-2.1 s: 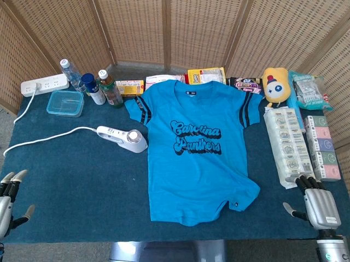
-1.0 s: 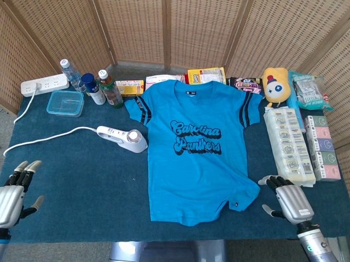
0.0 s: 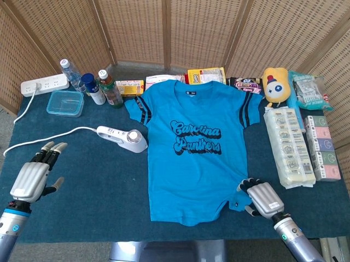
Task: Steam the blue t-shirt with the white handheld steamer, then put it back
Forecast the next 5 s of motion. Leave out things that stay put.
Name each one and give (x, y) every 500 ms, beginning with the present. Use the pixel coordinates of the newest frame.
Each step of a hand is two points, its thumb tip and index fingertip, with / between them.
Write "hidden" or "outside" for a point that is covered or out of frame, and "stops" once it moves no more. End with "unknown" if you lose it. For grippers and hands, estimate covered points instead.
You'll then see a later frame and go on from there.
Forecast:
left robot hand: (62, 178)/(66, 144) (60, 178)/(63, 144) (57, 177)/(60, 143) (61, 172)/(64, 139) (68, 162)/(73, 130) (82, 154)/(89, 124) (102, 145)/(111, 118) (114, 139)/(124, 113) (119, 139)/(130, 116) (122, 138)/(131, 121) (121, 139)/(128, 126)
right robot hand: (246, 207)/(238, 190) (244, 205)/(238, 192) (240, 199)/(237, 194) (239, 198)/(238, 194) (239, 198)/(238, 193) (241, 197)/(240, 192) (244, 195)/(243, 191) (245, 193)/(244, 190) (246, 192)/(245, 189) (248, 191)/(247, 187) (249, 190)/(248, 186)

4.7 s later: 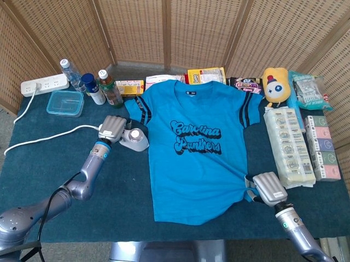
white handheld steamer: (126, 138) (124, 140) (117, 146) (136, 151) (167, 164) (179, 177) (174, 186) (167, 177) (161, 156) (165, 152) (178, 159)
left robot hand: (122, 137)/(130, 123) (119, 140)/(126, 128) (110, 145)/(118, 132) (130, 150)/(137, 136) (160, 162)/(169, 150) (173, 176)/(182, 164) (168, 184)/(178, 173) (161, 174)/(170, 163) (155, 155)/(162, 144) (159, 152)/(165, 139) (172, 159)/(179, 147)
right robot hand: (248, 191)/(247, 187) (249, 189)/(248, 186) (249, 191)/(248, 187) (246, 195)/(245, 191) (241, 196)/(240, 191) (239, 195)/(238, 190) (238, 194)/(237, 190) (239, 194)/(238, 190) (241, 193)/(240, 189) stops

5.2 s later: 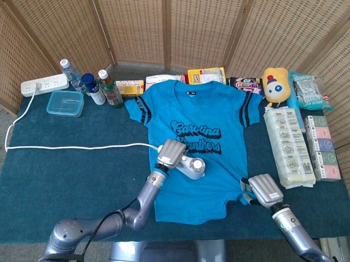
white handheld steamer: (185, 164) (194, 177) (184, 191) (164, 168) (163, 158) (183, 167) (188, 178) (165, 173) (134, 148) (122, 138) (130, 139)
left robot hand: (179, 163)/(186, 151) (188, 175)/(196, 164) (179, 187)/(188, 177) (158, 166)/(166, 156) (158, 156)/(165, 144) (177, 166)/(184, 155) (183, 175)/(191, 164) (160, 170)/(167, 159) (125, 148)/(132, 135) (115, 139)/(121, 125) (122, 139)/(128, 126)

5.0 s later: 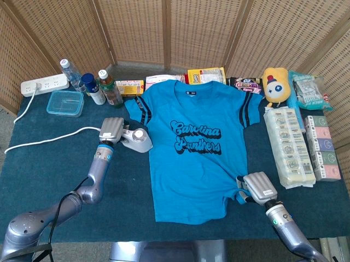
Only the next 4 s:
left robot hand: (122, 139)/(128, 126) (122, 140)/(128, 122) (120, 141)/(129, 112) (118, 142)/(128, 108) (117, 146)/(128, 113) (118, 149)/(128, 118) (96, 162)/(102, 130) (55, 184)/(55, 154) (30, 200)/(30, 175)
right robot hand: (240, 192)/(239, 187) (240, 191)/(238, 187) (240, 191)/(238, 185) (241, 192)/(236, 181) (243, 197)/(234, 172) (246, 197)/(237, 168) (256, 194)/(252, 164) (269, 191)/(268, 164) (276, 193)/(276, 170)

